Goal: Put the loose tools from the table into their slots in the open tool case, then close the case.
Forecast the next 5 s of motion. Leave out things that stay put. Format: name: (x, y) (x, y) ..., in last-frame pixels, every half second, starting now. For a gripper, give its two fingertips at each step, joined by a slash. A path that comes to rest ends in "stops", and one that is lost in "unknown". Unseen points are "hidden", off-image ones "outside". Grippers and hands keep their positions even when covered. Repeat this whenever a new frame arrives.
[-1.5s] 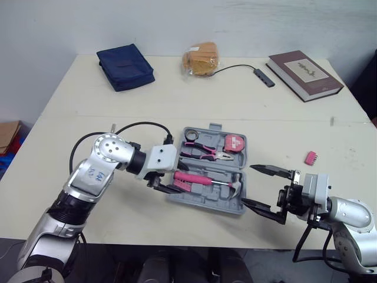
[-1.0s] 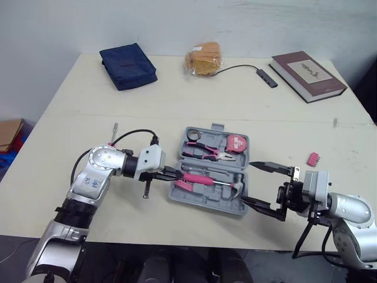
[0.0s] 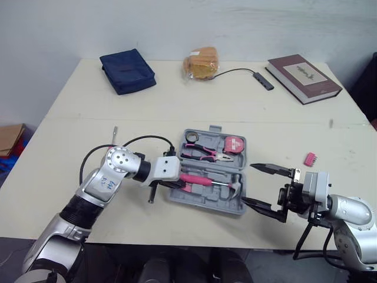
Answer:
grey plastic tool case: (209, 171) (206, 172) (204, 172) (201, 173) (203, 172) (203, 173) (201, 172) (200, 172) (199, 171) stops
pink bit holder: (183, 187) (181, 187) (178, 188) (176, 188) (177, 187) (177, 189) (174, 187) (174, 187) (173, 187) (172, 186) (170, 187)
pink bit holder: (310, 159) (308, 159) (307, 158) (305, 157) (307, 157) (309, 159) (306, 157) (304, 156) (303, 156) (299, 150) (291, 137)
pink-handled screwdriver: (110, 151) (108, 152) (106, 153) (104, 154) (104, 152) (103, 152) (102, 153) (101, 152) (100, 152) (98, 152) (96, 153)
left gripper: (186, 183)/(185, 186) (183, 182)/(182, 185) (181, 181)/(179, 184) (178, 180)/(177, 183) (127, 158)/(134, 171) (25, 173)/(57, 180) (54, 169)/(82, 177) (110, 162)/(129, 182) (166, 156)/(176, 187) (197, 153)/(201, 191) (191, 155)/(194, 192)
right gripper: (250, 165)/(241, 198) (250, 164)/(240, 197) (249, 164)/(240, 197) (249, 163)/(239, 196) (303, 166)/(285, 195) (376, 206)/(362, 219) (371, 195)/(335, 199) (347, 177)/(319, 181) (323, 160)/(302, 163) (304, 145)/(290, 148) (295, 134)/(285, 139)

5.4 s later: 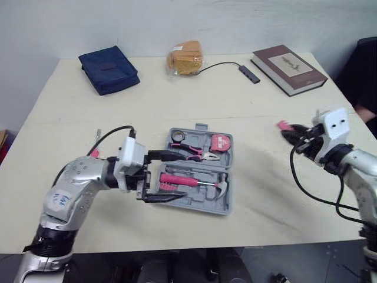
pink bit holder: (285, 126) (208, 176) (201, 189) (200, 191) (198, 192) (197, 192) (195, 192) (195, 192) (196, 192) (193, 192) (191, 192)
left gripper: (186, 157)/(188, 194) (172, 157)/(169, 196) (161, 171)/(161, 206) (157, 171)/(160, 205) (156, 171)/(159, 205) (155, 170)/(159, 204) (155, 170)/(159, 202) (130, 167)/(139, 196) (70, 159)/(93, 180) (0, 192)/(31, 199) (55, 156)/(81, 160)
right gripper: (287, 125)/(282, 131) (211, 172)/(208, 181) (203, 185)/(201, 193) (203, 183)/(200, 194) (207, 174)/(203, 195) (207, 175)/(204, 192) (202, 186)/(201, 189) (219, 173)/(216, 182) (269, 135)/(258, 159) (356, 156)/(332, 176) (305, 130)/(282, 155)

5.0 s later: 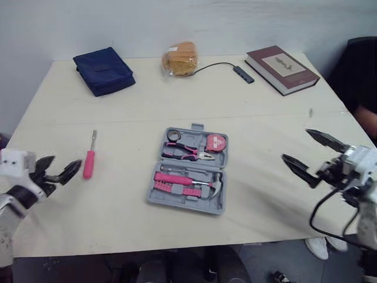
grey plastic tool case: (189, 170) (190, 170) (192, 170) (193, 170) (194, 170) (194, 170) (195, 170) (197, 172) stops
pink bit holder: (163, 187) (164, 187) (166, 186) (167, 186) (168, 186) (168, 186) (169, 186) (171, 190) stops
pink bit holder: (191, 192) (193, 192) (194, 192) (195, 192) (196, 192) (197, 192) (198, 192) (199, 194) stops
pink-handled screwdriver: (90, 156) (92, 155) (92, 154) (106, 160) (143, 176) (180, 193) (188, 196) (191, 201) (193, 202) stops
left gripper: (55, 156)/(81, 160) (80, 161)/(105, 162) (85, 162)/(102, 160) (99, 166)/(107, 166) (133, 177)/(136, 181) (166, 188)/(166, 196) (175, 191)/(174, 199) (184, 186)/(179, 209) (193, 188)/(188, 206) (194, 198)/(192, 201) (195, 201)/(194, 205)
right gripper: (305, 130)/(282, 155) (249, 137)/(235, 168) (237, 139)/(226, 172) (237, 142)/(227, 175) (244, 152)/(236, 187) (250, 162)/(245, 198) (251, 165)/(246, 200) (250, 161)/(244, 196) (252, 160)/(245, 194) (252, 163)/(245, 195) (253, 166)/(245, 198)

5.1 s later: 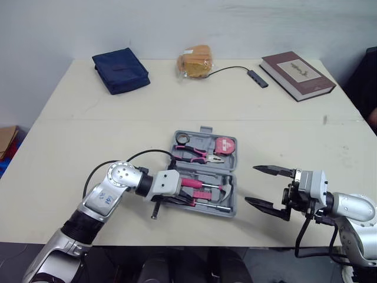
grey plastic tool case: (199, 173) (197, 173) (196, 173) (197, 173) (197, 178) (198, 183) (198, 183) (198, 183) (197, 181) (196, 179) (196, 177)
pink bit holder: (173, 192) (171, 192) (170, 190) (171, 189) (171, 199) (172, 207) (172, 207) (171, 207) (171, 205) (170, 202) (169, 199)
pink bit holder: (202, 195) (201, 195) (200, 195) (200, 194) (202, 201) (203, 207) (203, 208) (203, 208) (202, 206) (201, 204) (200, 201)
pink-handled screwdriver: (194, 203) (192, 203) (191, 203) (192, 202) (194, 210) (195, 217) (195, 218) (195, 218) (194, 216) (193, 213) (191, 210)
left gripper: (196, 202)/(194, 205) (192, 195)/(191, 198) (152, 153)/(151, 156) (167, 159)/(166, 162) (167, 169)/(166, 172) (149, 174)/(154, 181) (140, 159)/(155, 168) (152, 154)/(167, 157) (159, 156)/(169, 157) (161, 155)/(168, 156) (163, 154)/(167, 156)
right gripper: (253, 167)/(244, 198) (262, 167)/(250, 193) (251, 180)/(249, 185) (234, 172)/(233, 175) (228, 173)/(229, 176) (240, 173)/(236, 184) (242, 163)/(239, 172) (231, 159)/(230, 161) (227, 159)/(226, 161) stops

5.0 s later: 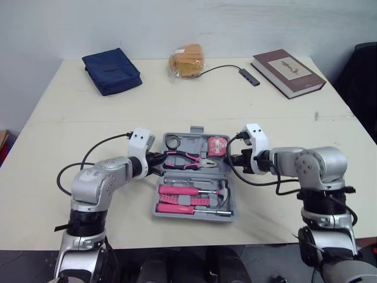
grey plastic tool case: (196, 177) (198, 164) (199, 178) (203, 184) (202, 184) (200, 179) (202, 173) (203, 173) (201, 172) (199, 173) (193, 174)
pink bit holder: (169, 199) (173, 185) (173, 188) hidden hidden hidden hidden hidden hidden hidden hidden
pink bit holder: (200, 201) (203, 185) (203, 190) hidden hidden hidden hidden hidden hidden hidden hidden
pink-handled screwdriver: (191, 210) (195, 194) (196, 198) hidden hidden hidden hidden hidden hidden hidden hidden
left gripper: (163, 154)/(167, 156) (161, 145)/(165, 147) (145, 156)/(153, 163) (111, 159)/(128, 173) (156, 140)/(157, 142) (172, 158)/(172, 160) (168, 175)/(168, 177) (174, 151)/(174, 154) (220, 166)/(219, 169) (218, 167)/(217, 169) (216, 168)/(215, 170)
right gripper: (226, 158)/(224, 161) (233, 144)/(229, 148) (249, 158)/(241, 166) (276, 173)/(262, 191) (241, 198)/(240, 201) (222, 197)/(222, 199) (229, 171)/(229, 174) (248, 172)/(247, 174) (230, 175)/(230, 177) (220, 182)/(219, 184) (214, 180)/(213, 183)

